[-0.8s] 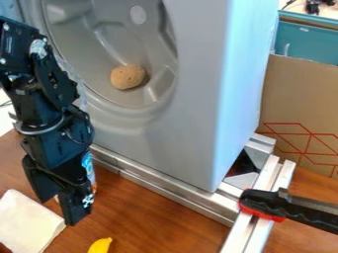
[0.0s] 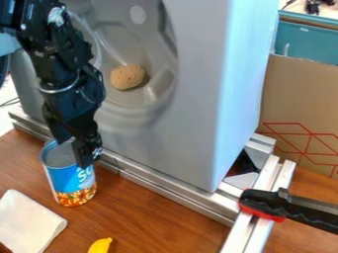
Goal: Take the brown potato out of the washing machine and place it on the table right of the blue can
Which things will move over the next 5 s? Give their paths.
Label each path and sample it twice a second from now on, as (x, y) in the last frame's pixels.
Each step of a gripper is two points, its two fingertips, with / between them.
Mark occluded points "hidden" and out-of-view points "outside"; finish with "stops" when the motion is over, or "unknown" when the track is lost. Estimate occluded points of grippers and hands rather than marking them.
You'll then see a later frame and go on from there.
brown potato: (128, 77) (128, 77) (128, 77) (128, 77) (128, 77) (129, 77) (130, 77) (103, 87) (66, 122) (96, 181) (137, 206)
black robot gripper: (60, 143)/(84, 168) (75, 106)/(98, 129) (85, 80)/(108, 102) (90, 74)/(113, 93) (95, 67)/(117, 84) (102, 75)/(121, 89) (110, 83)/(126, 94) (84, 97)/(101, 106) (42, 134)/(59, 144) (69, 193)/(87, 203) (112, 217)/(130, 229)

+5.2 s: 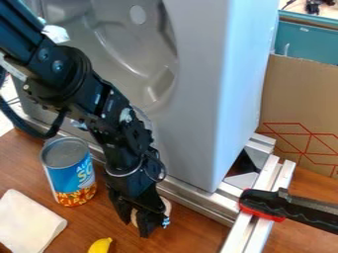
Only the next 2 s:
brown potato: (151, 212) (153, 215) (149, 214) (143, 213) (140, 213)
black robot gripper: (127, 223)/(145, 237) (129, 225)/(147, 237) (113, 222)/(136, 237) (93, 219)/(122, 237) (80, 217)/(114, 237)

